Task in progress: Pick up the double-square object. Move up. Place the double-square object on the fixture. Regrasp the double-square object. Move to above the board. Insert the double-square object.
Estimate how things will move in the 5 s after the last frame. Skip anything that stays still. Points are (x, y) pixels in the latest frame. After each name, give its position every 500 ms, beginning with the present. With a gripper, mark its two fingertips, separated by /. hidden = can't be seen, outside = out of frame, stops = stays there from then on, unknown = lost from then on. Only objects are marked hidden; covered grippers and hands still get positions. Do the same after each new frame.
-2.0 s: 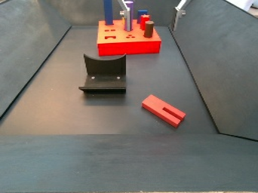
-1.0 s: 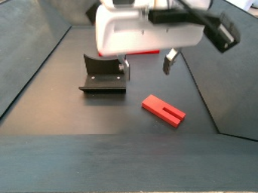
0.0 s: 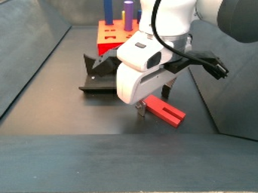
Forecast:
red slotted double-square block: (164, 111) (166, 109) (166, 108) (167, 105) (171, 90) (177, 71) (183, 51) (163, 40) (135, 38) (114, 34) (103, 28)
gripper: (143, 112)/(163, 97) (150, 107)/(159, 100) (149, 106)/(158, 99) (151, 104)/(160, 98) (152, 91)/(162, 84) (153, 74)/(164, 68) (157, 51)/(169, 45) (144, 37)/(157, 34) (124, 33)/(138, 33) (112, 33)/(125, 34) (96, 20)/(111, 22)

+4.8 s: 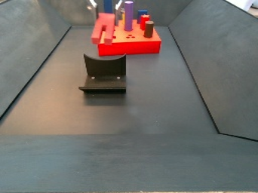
red slotted double-square block: (104, 28) (103, 28) (103, 31) (105, 49) (104, 66) (104, 70) stops
gripper: (99, 22)/(114, 24) (95, 18)/(111, 20) (95, 17)/(111, 18) (97, 36)/(112, 36) (98, 59)/(111, 59) (98, 61)/(110, 60) (87, 50)/(117, 50) (82, 27)/(116, 26) (84, 5)/(117, 3) (85, 7)/(118, 3) (85, 9)/(118, 4)

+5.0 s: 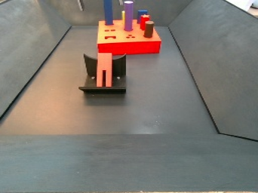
red slotted double-square block: (104, 70) (104, 70) (104, 70) (104, 70) (104, 70) (104, 70) (104, 70) (104, 70) (104, 63) (102, 47) (101, 25)
gripper: (85, 9)/(118, 4) (84, 9)/(119, 5) (84, 7)/(120, 5) (84, 5)/(120, 3) (86, 15)/(122, 13) (91, 41)/(123, 38) (92, 59)/(122, 56) (92, 66)/(120, 63) (99, 63)/(112, 62) (95, 43)/(110, 41) (93, 21)/(109, 19)

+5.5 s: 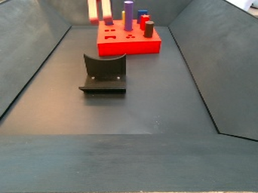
red slotted double-square block: (100, 3) hidden hidden hidden hidden hidden hidden hidden hidden (120, 0) (115, 6)
gripper: outside outside outside outside outside outside outside outside outside outside (109, 0)/(120, 1)

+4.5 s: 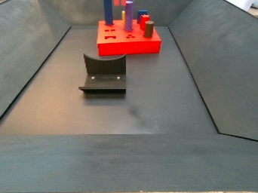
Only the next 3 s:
red slotted double-square block: (120, 0) (115, 6) (112, 11) (108, 17) (110, 17) (110, 19) (110, 23)
gripper: outside (109, 0)/(120, 1) (105, 8)/(116, 8) (103, 14)/(113, 14) (105, 14)/(115, 13) (104, 15)/(114, 15) (105, 22)/(114, 22)

